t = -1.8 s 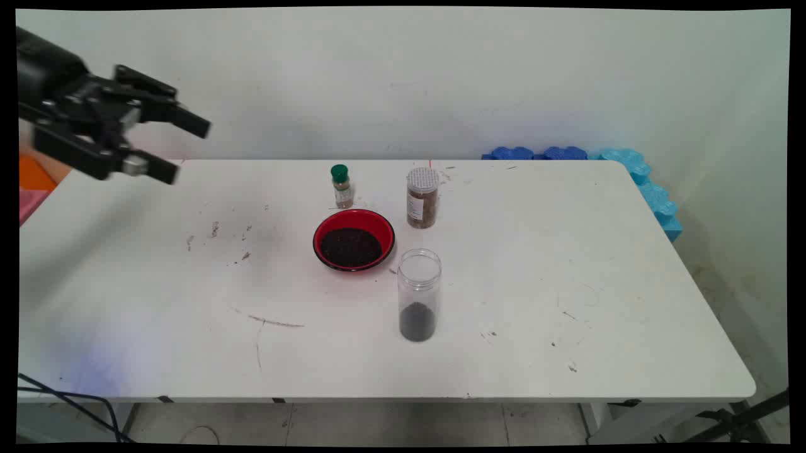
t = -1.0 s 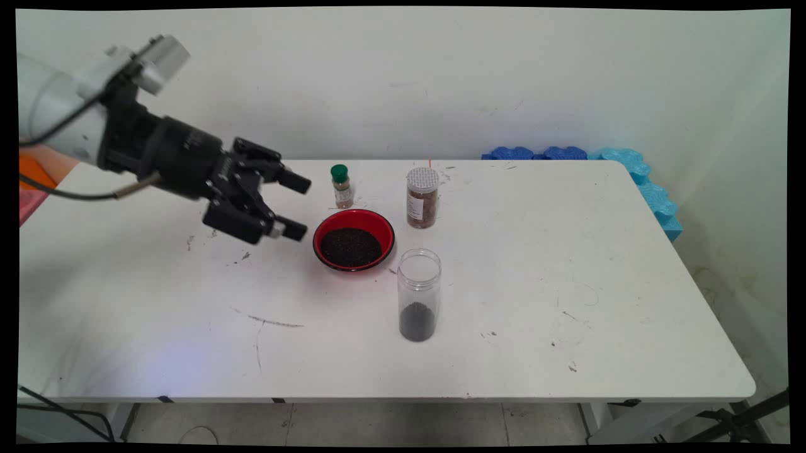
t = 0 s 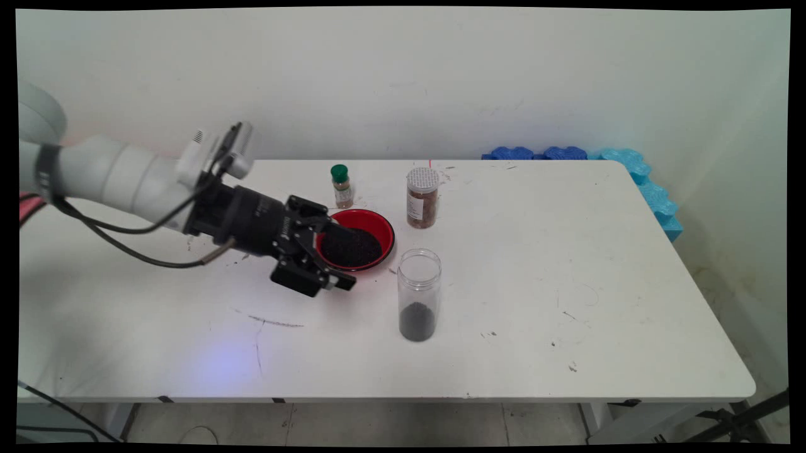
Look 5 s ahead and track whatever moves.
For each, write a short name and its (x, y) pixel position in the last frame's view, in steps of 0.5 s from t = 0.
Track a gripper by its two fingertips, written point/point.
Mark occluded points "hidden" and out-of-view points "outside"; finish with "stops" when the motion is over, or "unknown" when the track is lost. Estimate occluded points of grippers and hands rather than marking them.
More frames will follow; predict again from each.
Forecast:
clear plastic jar with dark seeds: (418, 296) (418, 296) (418, 296) (418, 296) (418, 296) (418, 296) (415, 291) (412, 270) (404, 235) (391, 193) (378, 160)
black two-finger gripper: (354, 284)/(351, 235) (379, 295)/(374, 247) (402, 305)/(396, 258) (415, 308)/(408, 262) (424, 309)/(415, 265) (427, 308)/(419, 270) (423, 302)/(417, 269) (418, 282)/(413, 246) (409, 243)/(405, 209) (394, 196)/(393, 167) (378, 156)/(381, 134)

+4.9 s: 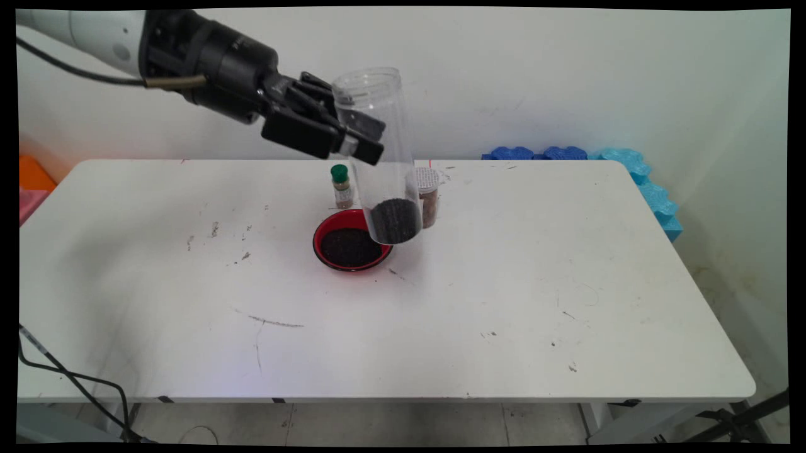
clear plastic jar with dark seeds: (380, 157) (361, 176) (341, 195) (336, 218) (338, 236) (342, 250) (352, 248) (362, 237) (371, 227) (378, 217) (386, 210)
black two-finger gripper: (380, 155)/(383, 131) (363, 167)/(366, 151) (346, 178)/(349, 171) (342, 196)/(331, 202) (344, 211)/(324, 222) (349, 222)/(321, 236) (357, 216)/(325, 238) (365, 203)/(334, 233) (371, 193)/(341, 227) (377, 187)/(350, 224) (383, 182)/(361, 222)

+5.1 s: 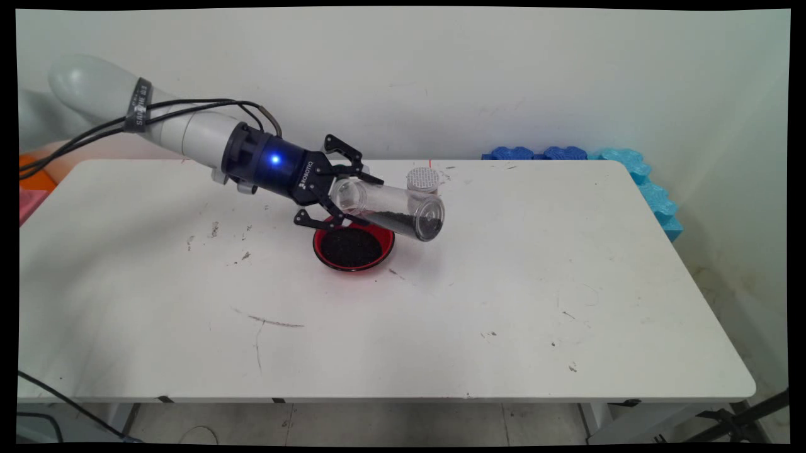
clear plastic jar with dark seeds: (388, 208) (394, 201) (395, 194) (396, 188) (396, 182) (395, 175) (396, 169) (397, 164) (398, 159) (399, 160) (397, 170)
black two-finger gripper: (384, 181)/(363, 221) (387, 176)/(372, 217) (387, 171)/(374, 211) (386, 169)/(375, 209) (384, 166)/(377, 205) (382, 162)/(382, 200) (382, 159)/(384, 195) (384, 155)/(385, 192) (385, 152)/(386, 189) (387, 150)/(385, 188) (387, 152)/(380, 195)

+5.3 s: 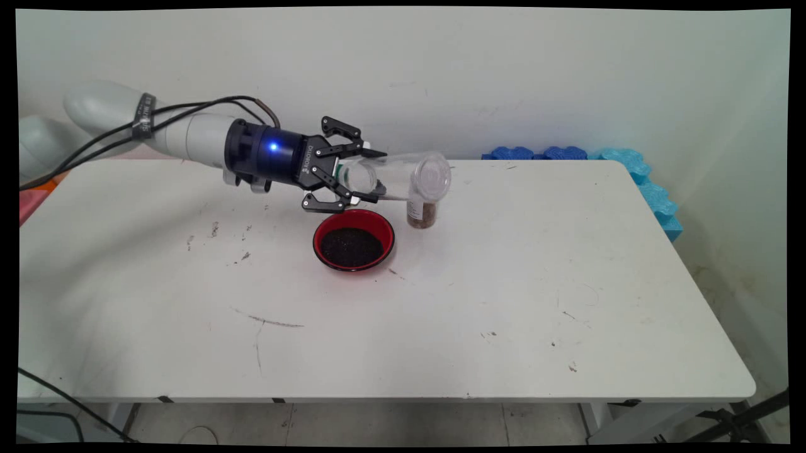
clear plastic jar with dark seeds: (395, 176) (394, 184) (393, 191) (391, 196) (390, 186) (389, 174) (390, 164) (389, 171) (387, 202) (388, 239) (393, 273)
black two-finger gripper: (387, 154)/(378, 199) (387, 155)/(377, 197) (388, 156)/(376, 195) (388, 157)/(376, 191) (390, 156)/(379, 178) (390, 154)/(383, 161) (390, 156)/(389, 145) (387, 173)/(391, 148) (385, 211)/(389, 177) (387, 250)/(390, 212) (392, 285)/(398, 247)

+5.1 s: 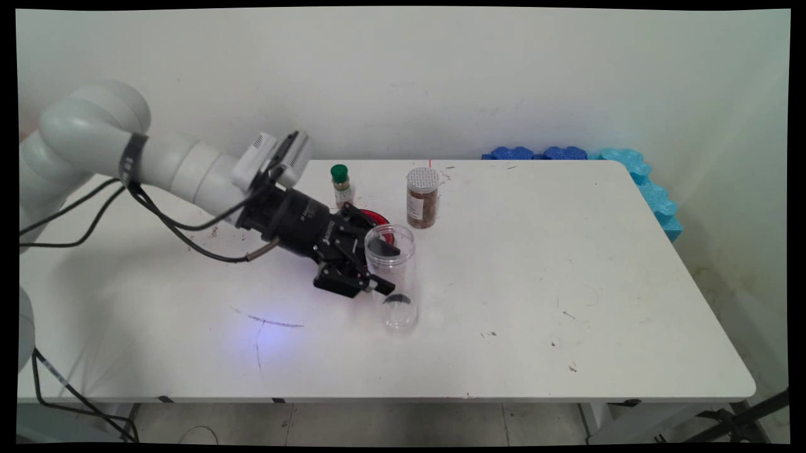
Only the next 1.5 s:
clear plastic jar with dark seeds: (394, 278) (398, 290) (394, 294) (392, 297)
black two-finger gripper: (393, 289)/(399, 252) (398, 301)/(402, 266) (395, 307)/(399, 267) (393, 311)/(397, 267)

